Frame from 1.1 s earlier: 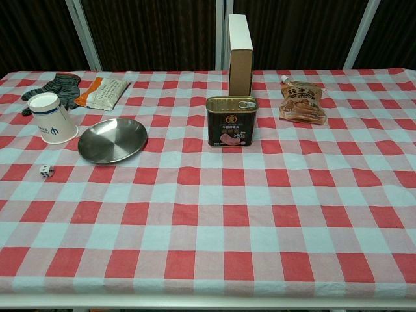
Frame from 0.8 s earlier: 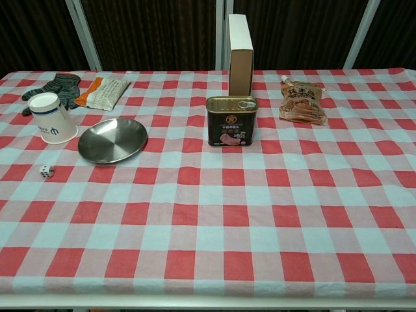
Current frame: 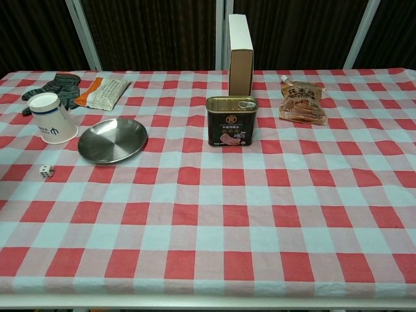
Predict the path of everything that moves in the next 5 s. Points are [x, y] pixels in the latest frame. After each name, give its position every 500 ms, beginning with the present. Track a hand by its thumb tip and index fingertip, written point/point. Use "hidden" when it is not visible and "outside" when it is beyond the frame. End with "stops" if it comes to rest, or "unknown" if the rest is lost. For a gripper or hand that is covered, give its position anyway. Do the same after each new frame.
white die with black dots: [47, 171] [47, 171] [47, 171] [62, 160] [95, 145] [111, 143] [114, 137] stops
white paper cup with blue stripe: [53, 119] [53, 119] [53, 119] [53, 119] [53, 119] [53, 119] [53, 119] [52, 119] [51, 119] [68, 101] [107, 115]
black five-fingered robot hand: outside [51, 172]/[63, 150] [44, 177]/[53, 164] [62, 165]/[65, 153] [92, 149]/[97, 135] [73, 137]/[78, 113] [31, 123]/[31, 92] [38, 127]/[37, 94] [49, 120]/[44, 92] [65, 101]/[60, 73] [105, 116]/[104, 86]

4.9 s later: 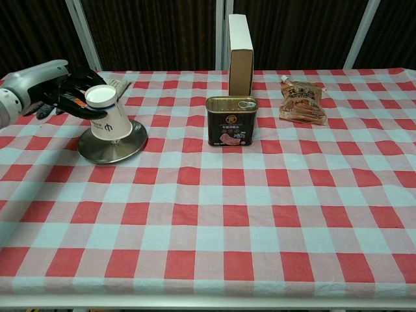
white die with black dots: [114, 137] hidden hidden hidden hidden hidden hidden hidden hidden [98, 129] [97, 128]
white paper cup with blue stripe: [108, 114] [101, 122] [118, 130] [98, 120] [106, 123] [105, 124] [93, 119] [96, 120] [93, 118] [75, 104] [52, 117]
round steel plate: [112, 141] [112, 141] [112, 142] [104, 138] [115, 142] [104, 138] [101, 137] [105, 137] [106, 137] [104, 136] [102, 132]
black five-fingered robot hand: [106, 114]/[105, 84] [100, 123]/[99, 94] [116, 131]/[117, 101] [97, 120]/[94, 92] [105, 123]/[103, 95] [104, 124]/[101, 96] [93, 119]/[89, 91] [95, 120]/[91, 93] [93, 118]/[89, 91] [74, 105]/[69, 77] [50, 118]/[44, 89]

